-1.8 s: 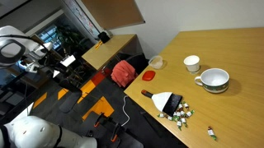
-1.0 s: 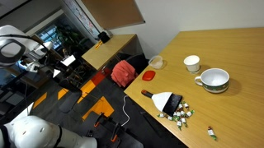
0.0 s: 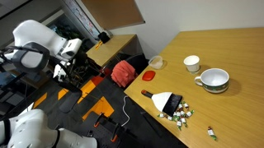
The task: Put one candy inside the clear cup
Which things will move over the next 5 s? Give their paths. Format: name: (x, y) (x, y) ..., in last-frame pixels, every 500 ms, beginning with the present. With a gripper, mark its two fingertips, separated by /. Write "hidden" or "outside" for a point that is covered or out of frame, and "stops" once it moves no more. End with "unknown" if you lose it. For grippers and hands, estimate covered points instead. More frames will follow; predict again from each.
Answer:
gripper: (105, 75)/(101, 68) (111, 86)/(108, 77) (116, 85)/(113, 75) (138, 92)/(133, 79) (160, 101)/(152, 88) (161, 100)/(155, 87) (181, 109)/(179, 93) (205, 129)/(200, 109) (216, 135)/(203, 115) (215, 139)/(204, 118) (213, 139)/(203, 119)

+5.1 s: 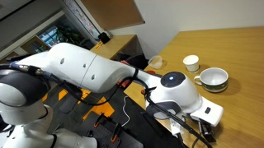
candy in white, green and brown wrapper: hidden hidden hidden hidden hidden hidden hidden (160, 69) (161, 70) (158, 62) hidden
gripper: (213, 139)/(204, 119) (218, 140)/(208, 121) (217, 139)/(208, 121) (215, 133)/(211, 126) (212, 130)/(211, 127) (202, 124)/(202, 124) (190, 101)/(190, 101) (167, 72)/(167, 72) (164, 72)/(164, 71) (160, 63)/(160, 63) (154, 51)/(154, 51)

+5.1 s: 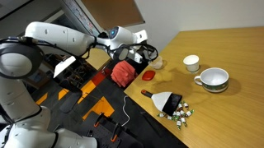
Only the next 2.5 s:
gripper: (154, 51)/(154, 51) (152, 53)/(151, 53) (152, 54)/(151, 53) (152, 53)/(152, 53) (155, 56)/(155, 56) (157, 59)/(155, 59)

